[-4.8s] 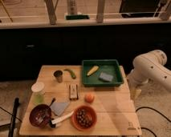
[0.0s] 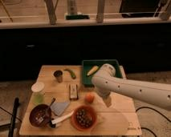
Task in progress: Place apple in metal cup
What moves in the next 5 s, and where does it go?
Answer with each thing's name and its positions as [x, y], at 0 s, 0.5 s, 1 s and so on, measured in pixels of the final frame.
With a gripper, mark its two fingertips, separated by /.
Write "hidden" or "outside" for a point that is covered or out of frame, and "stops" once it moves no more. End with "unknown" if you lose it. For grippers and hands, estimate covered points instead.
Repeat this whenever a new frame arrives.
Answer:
red-orange apple: [90, 98] [90, 98] [90, 98] [90, 98] [90, 98] [90, 98] [88, 96] [85, 94] [82, 91] [79, 88] [76, 86]
robot's right gripper: [109, 106]/[95, 92] [107, 107]/[93, 94] [106, 107]/[91, 95] [104, 106]/[89, 94] [101, 104]/[85, 94] [98, 103]/[83, 94] [93, 101]/[85, 96] [88, 97]/[87, 97] [84, 92]/[83, 92] [80, 88]/[79, 87] [75, 85]/[74, 85]

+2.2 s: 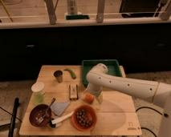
red-orange apple: [90, 98] [90, 98] [87, 95] [84, 93] [81, 90] [78, 87] [75, 84] [72, 82] [69, 80] [66, 78] [63, 77]
robot's right gripper: [100, 103]/[84, 94] [97, 102]/[83, 94] [91, 99]/[87, 97] [87, 95]/[86, 95] [82, 90]/[81, 90] [79, 87]/[78, 87] [74, 85]/[73, 84] [69, 83]/[68, 83] [65, 81]/[64, 81] [63, 79]/[62, 79] [61, 77]/[59, 77]

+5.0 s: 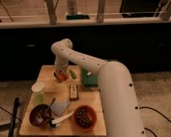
red-orange apple: [63, 77] [63, 77] [62, 75] [60, 71] [57, 69] [57, 68] [58, 68] [57, 69] [58, 70] [58, 72] [58, 73]
robot's right gripper: [61, 77]/[59, 77] [63, 78]/[57, 77] [59, 75]/[58, 75] [57, 72]/[56, 72] [55, 70]/[54, 70] [55, 70]/[54, 70] [57, 70]/[52, 69] [62, 70]/[47, 68] stops

